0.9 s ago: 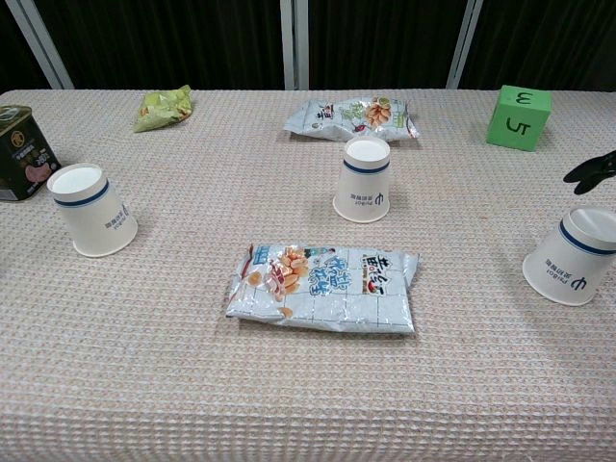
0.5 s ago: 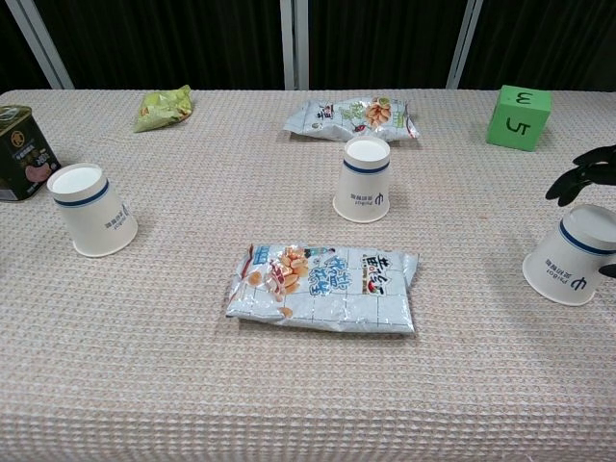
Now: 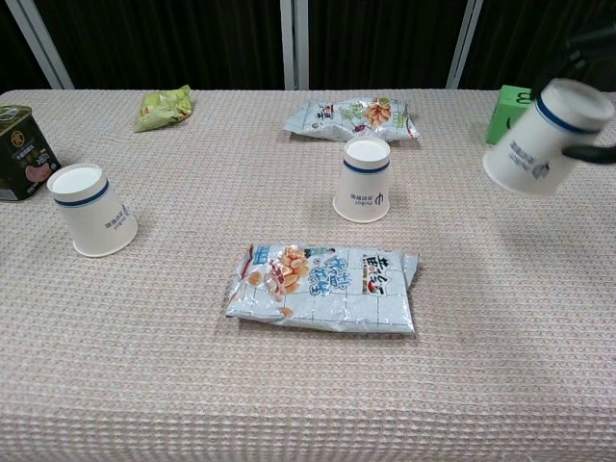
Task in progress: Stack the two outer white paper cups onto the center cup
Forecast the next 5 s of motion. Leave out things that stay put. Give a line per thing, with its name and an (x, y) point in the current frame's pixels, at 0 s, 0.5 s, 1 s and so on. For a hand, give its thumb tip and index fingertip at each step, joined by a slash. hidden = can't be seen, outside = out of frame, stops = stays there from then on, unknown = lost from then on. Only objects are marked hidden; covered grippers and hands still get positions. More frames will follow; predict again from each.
white paper cup with blue stripe: (545, 139) (435, 126) (368, 129) (365, 170) stops
white paper cup with blue stripe: (93, 211) (93, 211) (93, 211) (93, 211) (93, 211) (93, 211) (93, 211) (126, 153) (264, 70) (363, 98) (367, 114)
left robot hand: outside outside outside outside (0, 173)/(13, 117) (74, 197)/(113, 142) (82, 212)/(120, 172) (114, 155)/(144, 121) (255, 67)/(286, 34) (367, 94)/(394, 54) (375, 111)/(400, 83)
right robot hand: (563, 151)/(532, 97) (445, 134)/(417, 88) (373, 134)/(347, 94) (387, 189)/(336, 122) (475, 134)/(428, 42) outside outside outside outside outside outside

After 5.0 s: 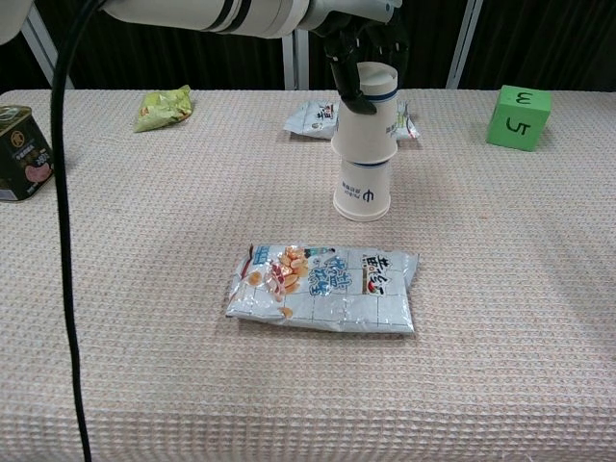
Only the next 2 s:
white paper cup with blue stripe: (367, 114) (365, 153) (364, 168) stops
left robot hand: (375, 111)/(400, 83) (355, 164)/(393, 117) (337, 183)/(383, 124) (130, 114)/(130, 44) outside

